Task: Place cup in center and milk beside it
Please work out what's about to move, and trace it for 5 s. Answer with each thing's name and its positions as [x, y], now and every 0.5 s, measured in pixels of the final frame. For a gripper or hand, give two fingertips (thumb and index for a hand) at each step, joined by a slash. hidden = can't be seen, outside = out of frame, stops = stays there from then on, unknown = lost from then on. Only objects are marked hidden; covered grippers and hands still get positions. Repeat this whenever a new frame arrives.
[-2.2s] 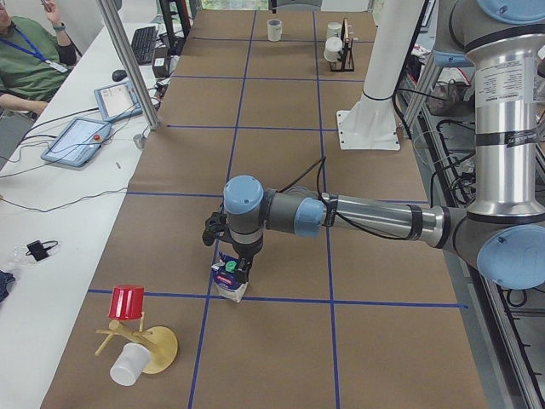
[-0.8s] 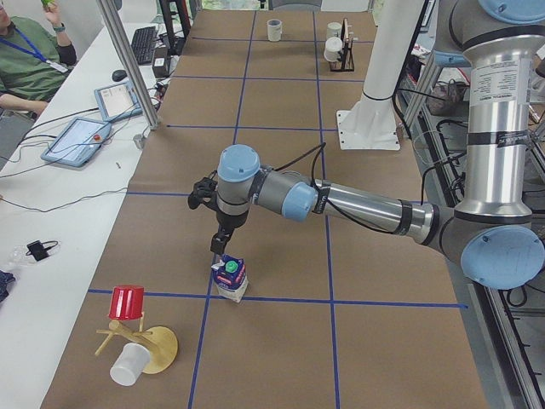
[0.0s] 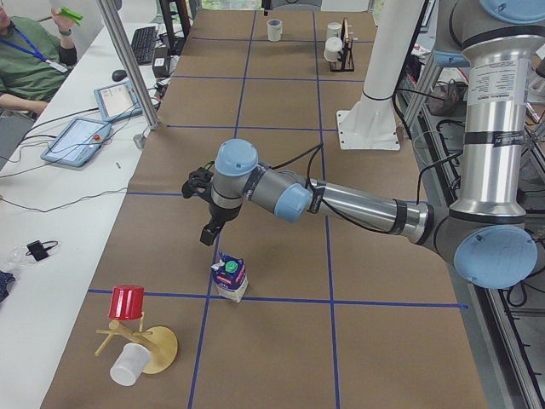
white mug: [274, 30] [274, 30] [274, 30] [272, 34] [261, 51] [251, 67] [249, 84] [271, 105] [274, 112] [275, 117] [275, 118]
green-handled grabber stick: [68, 14] [63, 17] [57, 19] [51, 21] [44, 25] [36, 28] [32, 32] [38, 34] [43, 32] [46, 30] [51, 29]
right gripper: [266, 16]/[266, 13] [270, 20]/[270, 17] [274, 24]/[274, 20] [274, 31]/[274, 27] [264, 47]/[264, 42] [254, 62]/[254, 58] [251, 79]/[252, 75] [271, 102]/[271, 98] [274, 109]/[274, 105] [275, 114]/[275, 110] [263, 99]/[263, 94]
hand on the right: [54, 12]/[61, 9] [50, 14]/[57, 12] [47, 17]/[53, 14] [43, 20]/[48, 18] [40, 26]/[41, 24] [36, 32]/[34, 30] [34, 35]/[29, 33] [38, 32]/[34, 29] [43, 33]/[39, 29] [46, 34]/[44, 30] [51, 35]/[49, 30]

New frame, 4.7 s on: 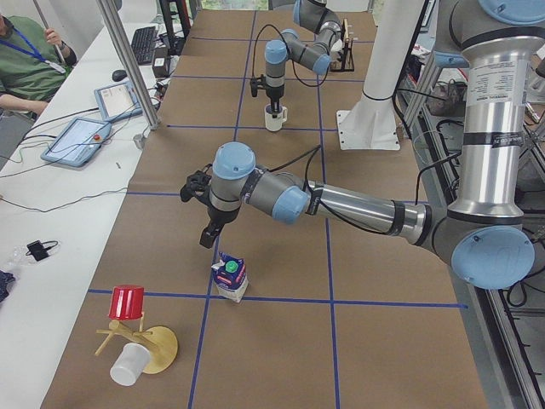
green-handled grabber stick: [48, 29] [53, 28] [58, 28] [63, 27] [72, 26] [77, 26] [80, 27] [82, 27] [82, 27] [82, 27] [72, 29]
left gripper: [205, 247]/[215, 237] [205, 246]/[215, 236] [205, 245]/[215, 235] [205, 245]/[215, 234] [205, 245]/[215, 234] [205, 254]/[215, 244] [205, 270]/[216, 259] [206, 283]/[217, 271] [208, 280]/[220, 269] stops
right gripper: [275, 116]/[275, 112] [258, 91]/[258, 86] [241, 66]/[241, 61] [223, 40]/[224, 36] [238, 22]/[239, 19] outside outside outside outside outside outside
hand on the right: [48, 34]/[45, 30] [53, 35]/[51, 31] [58, 36]/[56, 32] [63, 37]/[62, 32] [70, 37]/[71, 32] [74, 38]/[75, 34] [75, 41]/[77, 37] [77, 43]/[79, 39] [76, 44]/[79, 40] [76, 45]/[78, 41] [69, 44]/[69, 41]

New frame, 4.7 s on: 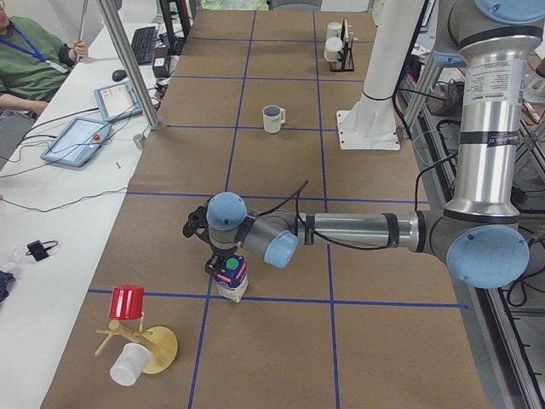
blue and white milk carton: [231, 277] [231, 277] [231, 278] [230, 268] [228, 257] [241, 215] [255, 170] [268, 132] [270, 128] [272, 125] [273, 124]
green-handled grabber stick: [82, 27] [67, 30] [53, 32] [53, 41] [57, 51] stops
left gripper: [209, 274]/[221, 264] [211, 279]/[222, 267] [213, 284]/[223, 270] [214, 273]/[223, 261] [214, 258]/[224, 248] [231, 212]/[238, 204] [249, 162]/[253, 156] [265, 120]/[267, 115] [268, 117]/[269, 112] [270, 114]/[272, 109] [258, 115]/[263, 109]
hand on the left: [48, 106]/[44, 114] [48, 106]/[44, 114] [48, 106]/[44, 114] [45, 82]/[47, 89] [41, 52]/[51, 57] stops
hand on the right: [76, 45]/[78, 42] [65, 44]/[65, 41] [55, 42]/[52, 39] [53, 48]/[49, 48] [53, 55]/[49, 58] stops

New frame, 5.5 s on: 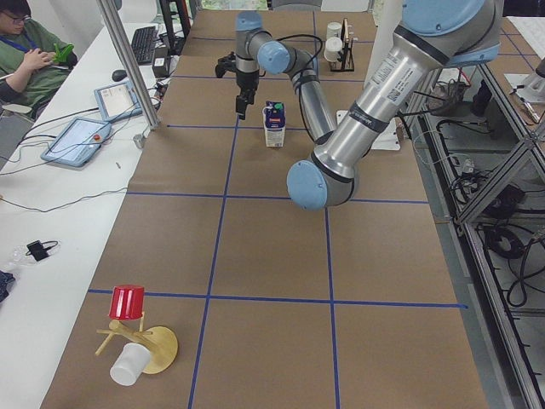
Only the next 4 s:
left gripper: [240, 118]/[250, 109] [211, 191]/[230, 173] [217, 257]/[232, 237] [237, 309]/[244, 296] stops

